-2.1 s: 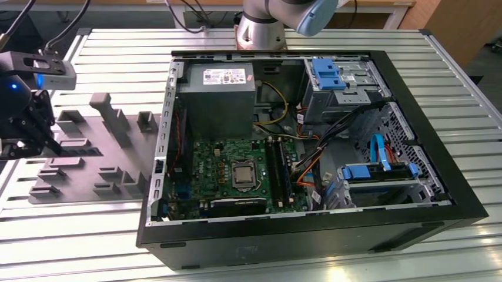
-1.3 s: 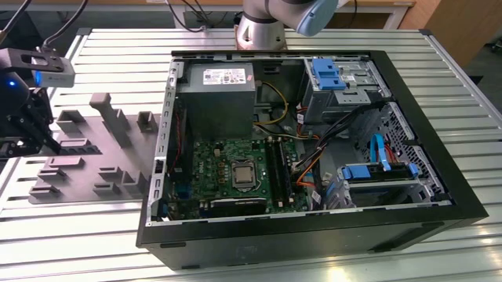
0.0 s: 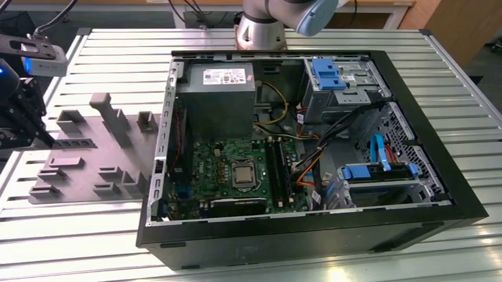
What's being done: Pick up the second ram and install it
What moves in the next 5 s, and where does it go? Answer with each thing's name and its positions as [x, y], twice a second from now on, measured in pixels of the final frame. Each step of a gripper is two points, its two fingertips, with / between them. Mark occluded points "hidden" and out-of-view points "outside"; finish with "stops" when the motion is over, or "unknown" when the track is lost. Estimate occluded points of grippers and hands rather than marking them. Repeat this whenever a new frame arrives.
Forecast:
blue RAM stick: [55, 145] [53, 142] [49, 138] [46, 136] [43, 133] [40, 131] [37, 128] [34, 126] [32, 123] [29, 121] [26, 119]
gripper: [49, 153]/[48, 155] [46, 151]/[45, 153] [43, 148]/[42, 150] [40, 145]/[39, 147] [37, 143]/[36, 145] [35, 141]/[34, 143] [32, 139]/[31, 141] [30, 137]/[29, 139] [27, 134]/[26, 137] [24, 132]/[23, 134] [22, 130]/[21, 132]

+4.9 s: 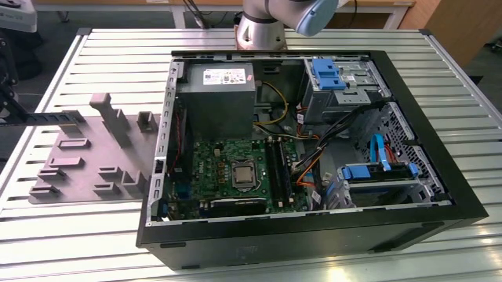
blue RAM stick: [27, 119] [24, 117] [21, 114] [18, 112] [15, 109] [12, 105] [9, 100] [6, 96] [3, 92] stops
gripper: [22, 130]/[21, 133] [20, 128]/[18, 130] [17, 126]/[16, 128] [14, 124]/[13, 126] [11, 121]/[10, 123] [10, 119]/[9, 122] [5, 116]/[4, 118] outside outside outside outside

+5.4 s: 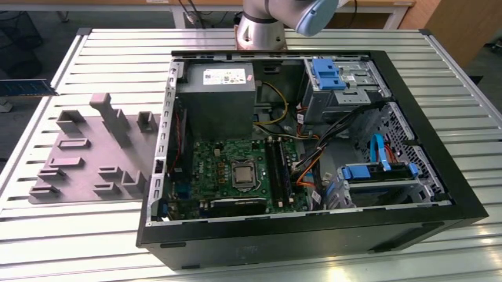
blue RAM stick: [1, 88] [2, 88] [4, 88] [5, 88] [7, 88] [9, 88] [11, 88] [13, 88] [15, 88] stops
gripper: outside outside outside outside outside [2, 102]/[0, 105] [3, 102]/[2, 105] [5, 102]/[3, 105] [7, 102]/[5, 104] stops

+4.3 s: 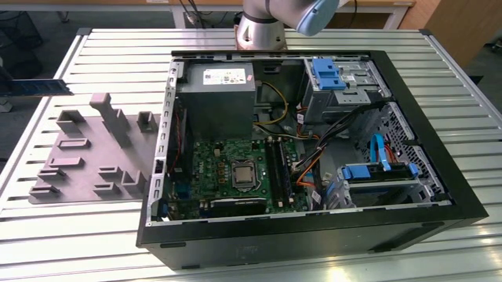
blue RAM stick: [16, 88] [17, 88] [18, 88] [19, 88] [20, 88] [21, 88] [22, 88] [23, 88] stops
gripper: [8, 102]/[6, 104] [9, 102]/[8, 104] [10, 102]/[9, 104] [12, 102]/[10, 104] [13, 102]/[11, 104] [13, 102]/[12, 104] [14, 102]/[13, 104] [16, 102]/[14, 104] stops

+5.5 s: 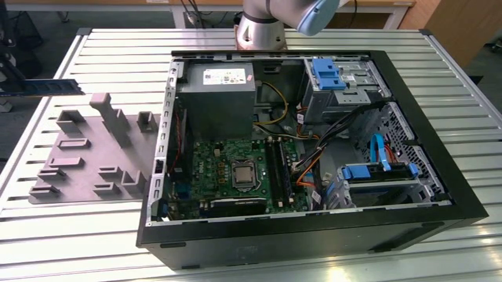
blue RAM stick: [27, 88] [28, 88] [29, 88] [30, 88] [30, 88] [31, 88] [33, 88] [35, 88] stops
gripper: [20, 102]/[18, 104] [21, 101]/[19, 104] [22, 101]/[21, 104] [23, 101]/[21, 104] [23, 101]/[22, 104] [24, 101]/[23, 104] [26, 101]/[25, 103] [27, 101]/[26, 103] [29, 101]/[28, 103] stops

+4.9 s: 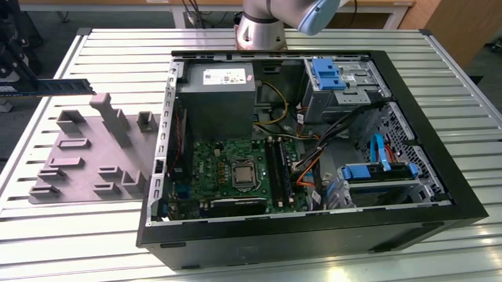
blue RAM stick: [38, 88] [40, 88] [41, 88] [42, 88] [44, 88] [46, 87] [47, 87] [49, 87] [51, 87] stops
gripper: [32, 101]/[30, 103] [33, 101]/[32, 103] [35, 101]/[34, 103] [36, 101]/[35, 103] [37, 101]/[36, 103] [40, 100]/[39, 103] [41, 100]/[40, 103] [43, 100]/[42, 103] [45, 100]/[43, 102] [47, 100]/[46, 102] [49, 100]/[48, 102]

